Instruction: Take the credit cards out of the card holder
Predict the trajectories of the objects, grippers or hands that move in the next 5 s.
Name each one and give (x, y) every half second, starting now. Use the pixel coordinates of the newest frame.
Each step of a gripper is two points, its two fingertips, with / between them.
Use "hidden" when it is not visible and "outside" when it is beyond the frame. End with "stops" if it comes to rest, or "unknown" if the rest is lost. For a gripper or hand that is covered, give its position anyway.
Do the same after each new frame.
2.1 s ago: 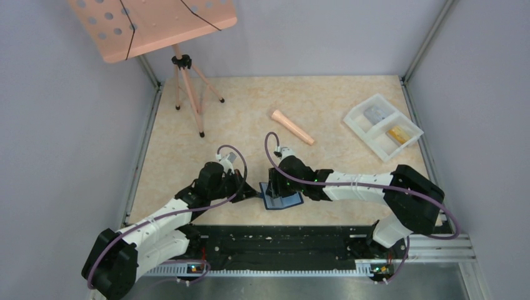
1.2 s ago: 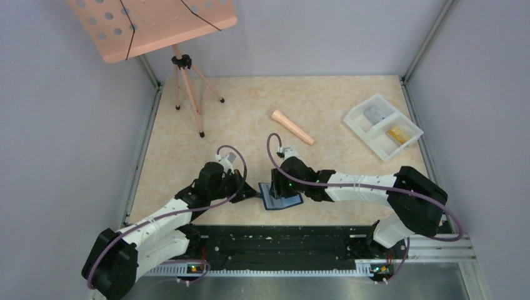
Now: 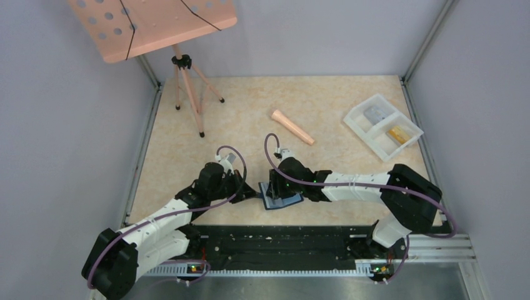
robot's left gripper: (258, 194)/(258, 194) (258, 194)/(258, 194) (258, 194)/(258, 194) (258, 194)/(258, 194) (258, 194)/(258, 194) (255, 194)/(256, 194) (252, 188)/(258, 186) (250, 191)/(258, 188) (242, 194)/(249, 191) (229, 186)/(237, 182) (229, 188)/(237, 184)
robot's right gripper: (267, 193)/(275, 191) (272, 192)/(282, 189) (274, 191)/(284, 188) (279, 191)/(291, 187) (276, 190)/(287, 186) (273, 191)/(282, 187) (273, 191)/(281, 188) (270, 191)/(274, 190) (264, 198)/(277, 193) stops

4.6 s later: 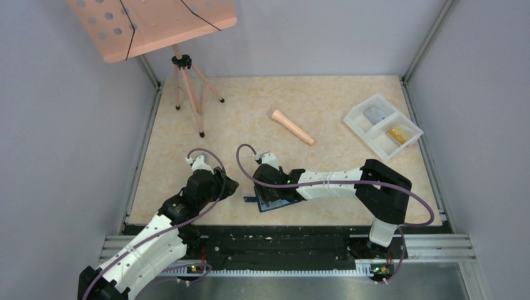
robot's left gripper: (229, 187)/(237, 183) (229, 189)/(237, 185) (229, 189)/(237, 185) (229, 188)/(237, 184) (229, 188)/(237, 184) (229, 189)/(238, 186) (231, 190)/(239, 187) (233, 191)/(241, 187) (247, 195)/(254, 192) (244, 179)/(251, 176) (247, 196)/(255, 193)
robot's right gripper: (262, 197)/(275, 191) (264, 196)/(276, 191) (262, 197)/(275, 191) (263, 197)/(275, 192) (264, 196)/(274, 192) (266, 194)/(277, 189) (268, 192)/(280, 187) (279, 189)/(291, 185) (299, 182)/(311, 179) (277, 189)/(290, 184) (268, 196)/(282, 190)

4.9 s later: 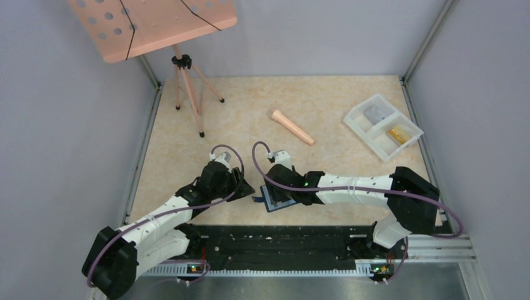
robot's left gripper: (245, 193)/(254, 190) (250, 197)/(258, 194) (255, 196)/(255, 196) (254, 197)/(254, 197) (250, 195)/(250, 195) (245, 185)/(252, 182) (262, 183)/(268, 180) (270, 186)/(275, 184) (272, 191)/(278, 189) (276, 192)/(280, 190) (278, 192)/(278, 192)
robot's right gripper: (270, 195)/(284, 190) (267, 198)/(281, 193) (269, 196)/(280, 192) (273, 192)/(285, 187) (288, 191)/(300, 187) (294, 181)/(305, 178) (290, 187)/(297, 186) (287, 189)/(294, 189) stops

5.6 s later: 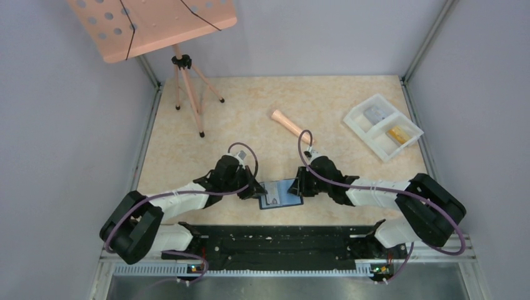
silver printed credit card: (272, 193) (267, 180) (268, 167) (268, 162) (271, 158) (291, 139) (286, 157) (287, 166) (286, 164) (291, 154) (317, 131)
robot's left gripper: (266, 191)/(266, 191) (262, 180)/(262, 180) (260, 167)/(260, 167) (262, 164)/(262, 164) (261, 165)/(261, 165) (257, 171)/(263, 163) (263, 164)/(272, 161) (273, 166)/(273, 166) (271, 165)/(271, 165) (268, 164)/(271, 163) (255, 168)/(269, 164)
robot's right gripper: (289, 191)/(293, 191) (285, 184)/(292, 185) (283, 172)/(287, 174) (275, 167)/(278, 169) (273, 165)/(273, 165) (299, 138)/(299, 138) (294, 161)/(294, 161) (295, 168)/(295, 167) (296, 167)/(296, 167) (297, 158)/(297, 158) (328, 132)/(328, 132)

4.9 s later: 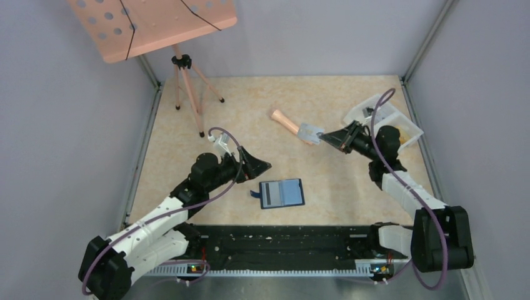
silver printed credit card: (311, 133) (361, 118) (374, 115) stops
robot's left gripper: (257, 168)/(270, 164) (234, 157)/(255, 157) (219, 161)/(243, 162) (214, 159)/(238, 159) (214, 159)/(238, 159) (214, 159)/(238, 159) (224, 165)/(247, 165) (241, 184)/(259, 181) (252, 194)/(261, 192) (260, 189)/(260, 189) (260, 189)/(260, 189)
robot's right gripper: (321, 136)/(321, 136) (374, 117)/(374, 117) (381, 117)/(381, 117) (382, 113)/(382, 113) (385, 112)/(385, 112) (386, 111)/(387, 112) (390, 107)/(391, 110) (375, 107)/(378, 111) (324, 142)/(331, 145) (288, 178)/(298, 177) (274, 190)/(284, 189)

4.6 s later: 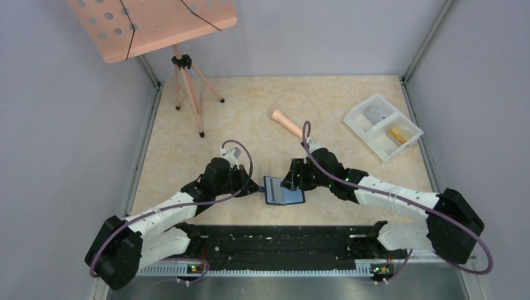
grey card with black stripe: (277, 191) (277, 192) (278, 192) (278, 193) (275, 193) (275, 193) (276, 193) (282, 190) (291, 186) (294, 179) (292, 177)
robot's left gripper: (260, 188)/(260, 188) (259, 190)/(259, 190) (253, 193)/(257, 192) (260, 193)/(261, 193) (252, 192)/(255, 191) (262, 186)/(264, 185) (266, 193)/(266, 193) (266, 193)/(266, 193) (264, 194)/(264, 194) (262, 179)/(269, 179) (278, 181)/(288, 188)
robot's right gripper: (281, 184)/(292, 183) (274, 190)/(284, 189) (278, 189)/(282, 189) (277, 191)/(281, 191) (283, 189)/(287, 189) (280, 188)/(284, 188) (278, 190)/(282, 190) (283, 190)/(283, 190) (298, 181)/(298, 181) (300, 176)/(300, 176) (296, 174)/(296, 174)

